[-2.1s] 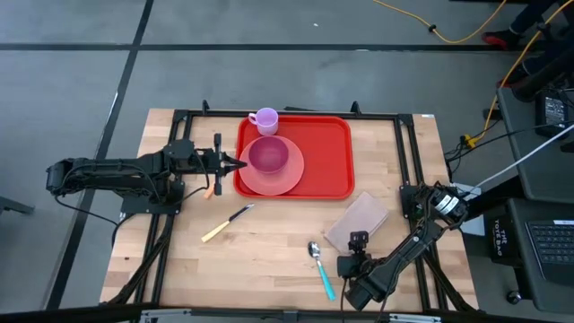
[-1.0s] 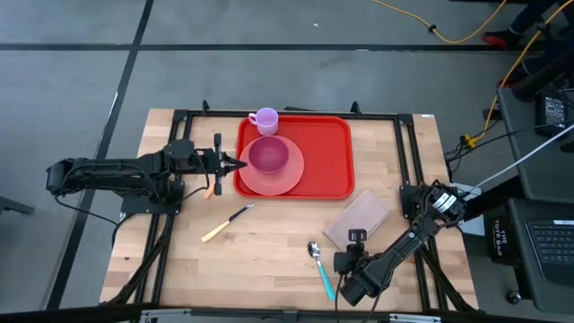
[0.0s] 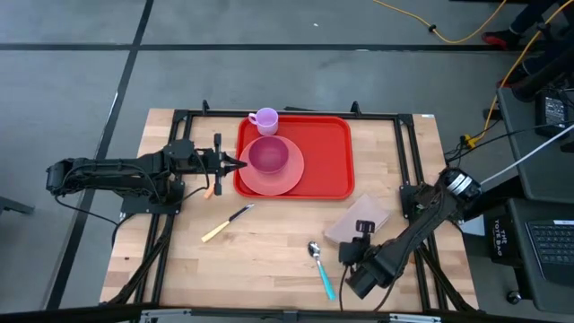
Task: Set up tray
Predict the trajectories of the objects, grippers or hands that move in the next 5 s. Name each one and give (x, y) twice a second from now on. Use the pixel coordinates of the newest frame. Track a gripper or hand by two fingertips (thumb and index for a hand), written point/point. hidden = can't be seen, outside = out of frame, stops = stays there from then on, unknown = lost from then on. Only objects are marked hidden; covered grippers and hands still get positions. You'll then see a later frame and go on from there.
folded gray napkin: (358, 223) (355, 222) (349, 209) (345, 191) (339, 171) (329, 151) (326, 138) (321, 118) (319, 132) (321, 141) (323, 145)
human hand: outside outside outside outside outside outside outside (377, 321)/(373, 312) (363, 321)/(359, 312) (370, 321)/(370, 316) outside
robot's right gripper: (351, 246)/(351, 244) (351, 226)/(352, 224) (350, 207)/(351, 205) (354, 185)/(355, 183) (351, 157)/(351, 155) (339, 138)/(339, 136) (333, 124)/(333, 123) (327, 104)/(326, 103) (322, 129)/(322, 127) (321, 139)/(320, 138) (323, 151)/(322, 149)

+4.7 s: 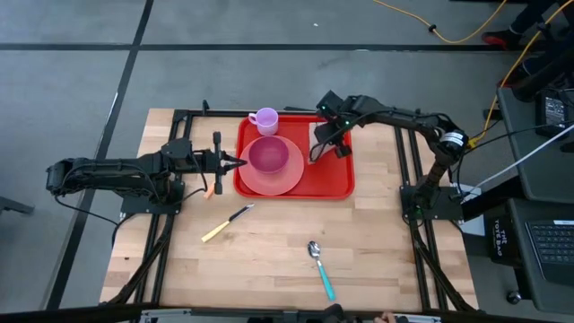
robot's right gripper: (324, 143)/(323, 142) (327, 157)/(327, 155) (334, 170)/(333, 168) (334, 172)/(334, 171) (336, 177)/(335, 176) (338, 178)/(334, 171) (338, 178)/(335, 171) (336, 172)/(334, 165) (331, 164)/(331, 163) (328, 164)/(328, 164) (324, 164)/(325, 162)

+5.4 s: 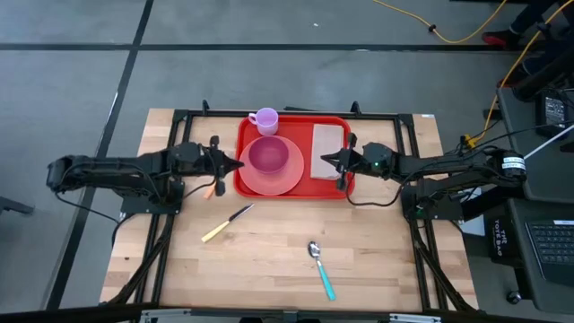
robot's left gripper: (244, 165)/(244, 165) (232, 158)/(232, 158) (228, 162)/(228, 163) (225, 164)/(225, 164) (221, 155)/(221, 156) (223, 149)/(227, 153) (221, 151)/(226, 157) (220, 163)/(225, 169) (217, 173)/(222, 178) (218, 177)/(223, 182) (220, 179)/(221, 180)

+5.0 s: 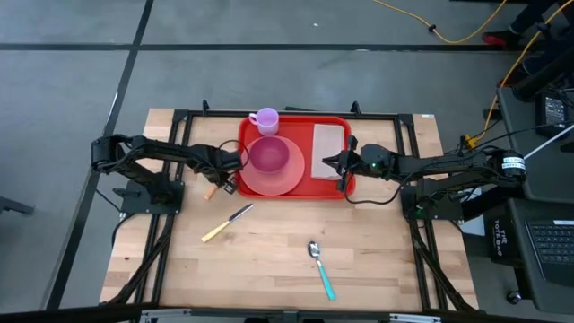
fork with orange handle: (220, 179) (214, 175) (207, 170) (208, 160) (223, 144) (250, 135) (270, 134) (277, 135) (279, 136) (281, 138) (285, 140)
red tray: (295, 157) (287, 158) stops
robot's left gripper: (220, 179)/(221, 180) (210, 174)/(211, 175) (205, 169)/(206, 170) (213, 158)/(215, 158) (228, 137)/(229, 138) (249, 129)/(250, 130) (276, 130)/(277, 131) (280, 132)/(281, 133) (281, 134)/(282, 135) (283, 135)/(284, 137) (289, 139)/(290, 140)
robot's right gripper: (322, 161)/(323, 159) (322, 161)/(323, 160) (322, 161)/(323, 160) (322, 161)/(323, 160) (322, 161)/(322, 159) (318, 152)/(319, 150) (310, 146)/(310, 145) (292, 141)/(292, 140) (284, 144)/(288, 134) stops

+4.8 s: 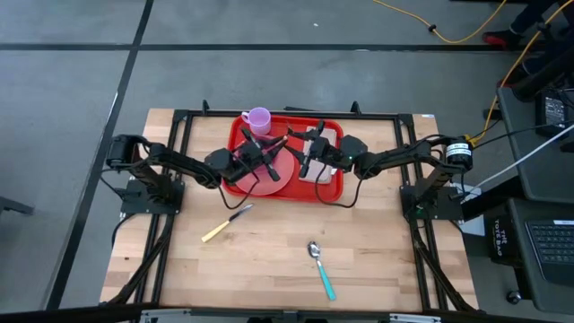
fork with orange handle: (283, 140) (289, 139) (290, 138) (291, 138) (292, 137) (298, 138) (313, 138) (313, 143) (313, 148) (316, 153) (317, 153)
robot's left gripper: (285, 138)/(286, 139) (291, 137)/(292, 138) (291, 136)/(292, 137) (291, 137)/(293, 139) (288, 141)/(290, 144) (274, 155)/(275, 157) (260, 160)/(261, 160) stops
robot's right gripper: (283, 145)/(288, 133) (285, 140)/(291, 129) (286, 137)/(291, 130) (287, 135)/(289, 133) (287, 138)/(288, 135) (294, 138)/(295, 135) (308, 146)/(309, 144) (307, 153)/(308, 152) (311, 156)/(312, 156) (313, 159)/(314, 159) (314, 162)/(316, 162)

